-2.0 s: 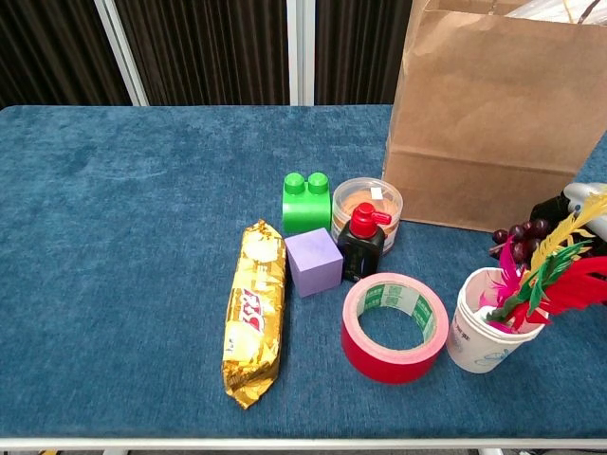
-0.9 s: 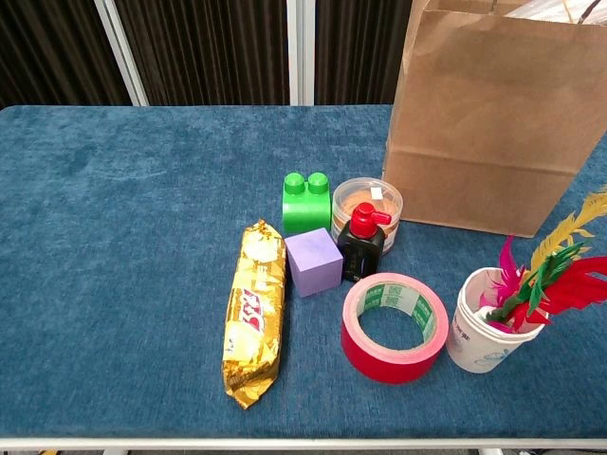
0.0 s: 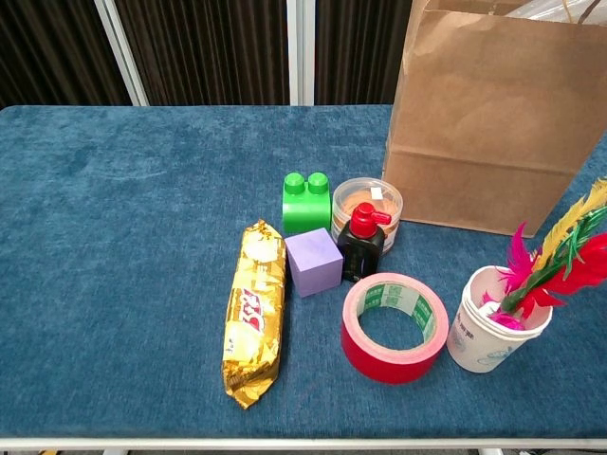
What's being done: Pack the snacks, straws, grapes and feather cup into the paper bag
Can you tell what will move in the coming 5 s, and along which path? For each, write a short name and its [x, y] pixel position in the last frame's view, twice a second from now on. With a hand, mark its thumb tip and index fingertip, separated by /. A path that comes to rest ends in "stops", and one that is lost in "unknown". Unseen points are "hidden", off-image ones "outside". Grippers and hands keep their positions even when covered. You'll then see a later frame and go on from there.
right robot hand: outside outside outside outside outside outside outside outside outside [605, 337]/[590, 204] [605, 346]/[551, 213]

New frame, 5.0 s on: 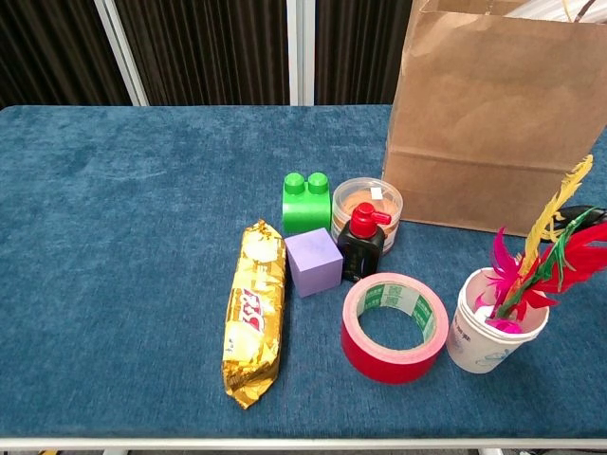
white paper cup with colorful feathers: [507, 303] [507, 303] [507, 303] [502, 300] [512, 245] [486, 52] hidden hidden [491, 2] [471, 9] [457, 13]
right robot hand: [605, 346]/[551, 213] [532, 361]/[470, 227] [509, 366]/[451, 258] [493, 354]/[459, 279] [499, 296]/[475, 221] [491, 75]/[467, 41] outside outside outside outside outside

